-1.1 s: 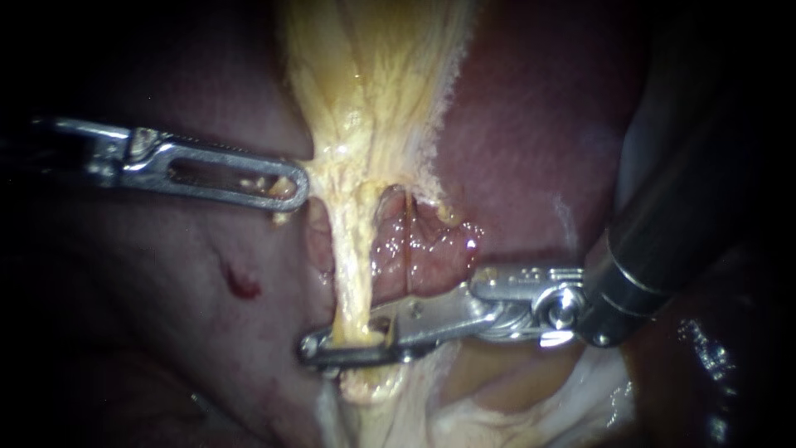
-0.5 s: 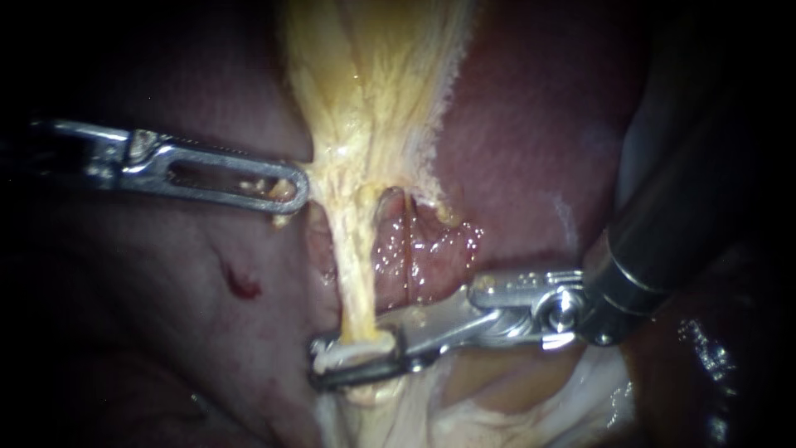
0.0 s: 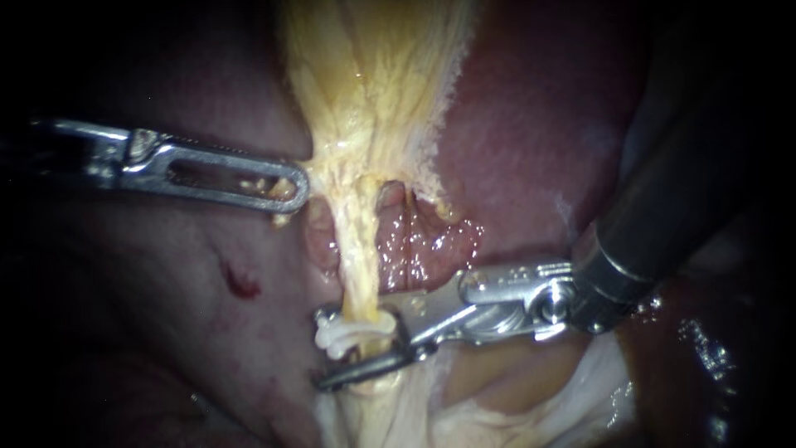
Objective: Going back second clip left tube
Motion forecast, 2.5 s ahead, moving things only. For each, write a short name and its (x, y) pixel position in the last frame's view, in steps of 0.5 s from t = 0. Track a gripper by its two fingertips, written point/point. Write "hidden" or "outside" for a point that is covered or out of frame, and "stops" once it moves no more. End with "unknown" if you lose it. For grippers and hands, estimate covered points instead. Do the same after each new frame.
pale yellow duct: (361, 281) (361, 279) (361, 279) (361, 279) (375, 277) (386, 277)
white plastic clip: (354, 326) (353, 317) (353, 315) (353, 315) (362, 314) (369, 312)
white plastic clip: (353, 341) (355, 334) (356, 332) (356, 332) (363, 332) (369, 332)
left gripper: (307, 188)/(305, 193) (305, 189)/(303, 194) (305, 189)/(303, 194) (306, 189)/(303, 194) (338, 203)/(335, 209) (376, 212)/(372, 218)
right gripper: (317, 317)/(318, 385) (347, 286)/(350, 358) (401, 256)/(406, 331) (461, 225)/(469, 305) (468, 217)/(474, 297) (471, 215)/(478, 296)

